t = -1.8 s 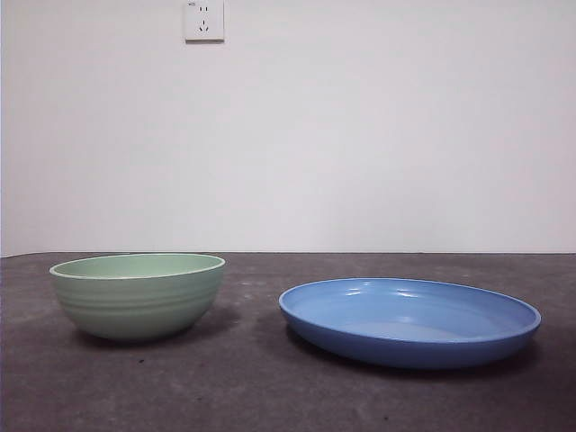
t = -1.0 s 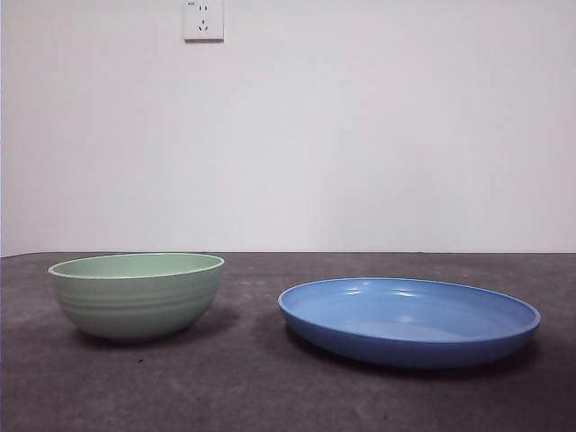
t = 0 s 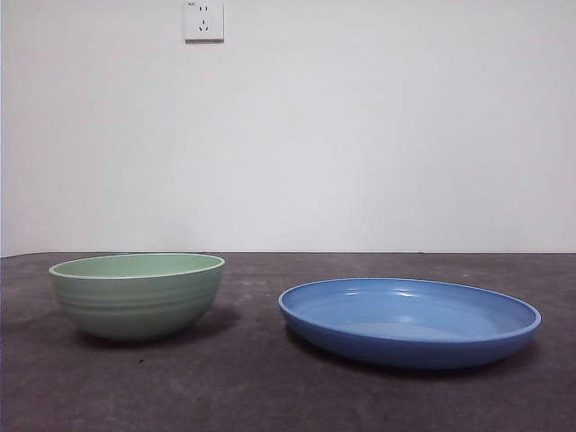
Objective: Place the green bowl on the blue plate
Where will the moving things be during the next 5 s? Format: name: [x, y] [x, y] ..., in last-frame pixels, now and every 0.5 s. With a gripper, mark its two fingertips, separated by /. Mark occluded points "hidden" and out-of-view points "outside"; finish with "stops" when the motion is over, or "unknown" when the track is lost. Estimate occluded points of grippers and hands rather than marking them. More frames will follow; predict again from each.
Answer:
green bowl: [137, 295] [137, 295] [137, 295] [137, 295] [137, 295] [137, 295] [137, 295] [137, 295] [137, 295] [128, 293] [175, 247]
left gripper: outside outside outside [68, 19]/[72, 14] [49, 69]/[99, 21] [27, 161]/[113, 111] [23, 256]/[117, 220] [43, 287]/[111, 263] [54, 286]/[93, 284] [56, 285]/[71, 287] [107, 235]/[117, 235]

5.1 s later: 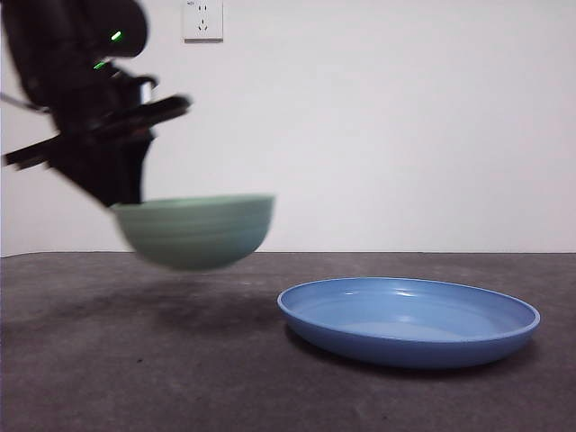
green bowl: [193, 230] [304, 228] [395, 278] [403, 289] stops
left gripper: [126, 217]/[135, 216] [235, 215]/[244, 214] [320, 260]/[329, 259] [326, 269]/[335, 268] [324, 271]/[338, 273] [296, 259]/[381, 250] [235, 139]/[323, 106] outside outside outside outside

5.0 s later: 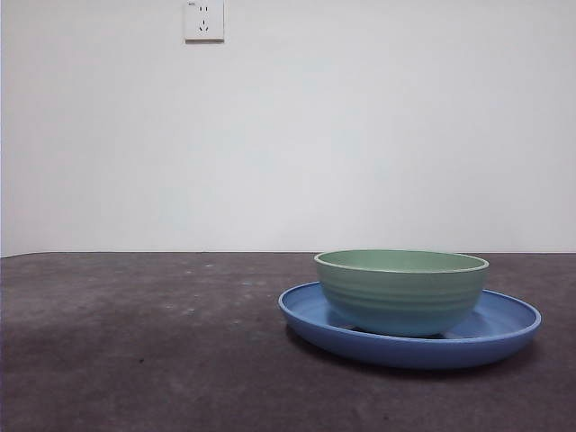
green bowl: [401, 292] [401, 292] [401, 292] [401, 292] [401, 292] [401, 292] [400, 290] [309, 239] [255, 269] [242, 294] [242, 294]
blue plate: [409, 323] [409, 323] [409, 323] [409, 323] [409, 323] [410, 323] [408, 323] [312, 270] [257, 301] [243, 327] [243, 327]
right gripper: outside [542, 51]/[574, 103] [504, 163]/[574, 210] [489, 239]/[567, 283] [488, 290]/[536, 319] [479, 308]/[504, 314] [491, 320]/[496, 324] [400, 264]/[405, 267] [352, 291]/[358, 295] [342, 283]/[370, 298] [376, 173]/[444, 217]

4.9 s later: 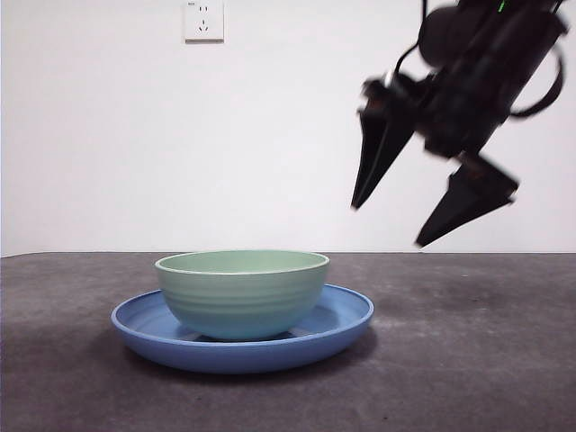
right gripper: [355, 208]/[419, 245] [429, 85]/[506, 146] outside outside outside outside outside outside outside outside outside

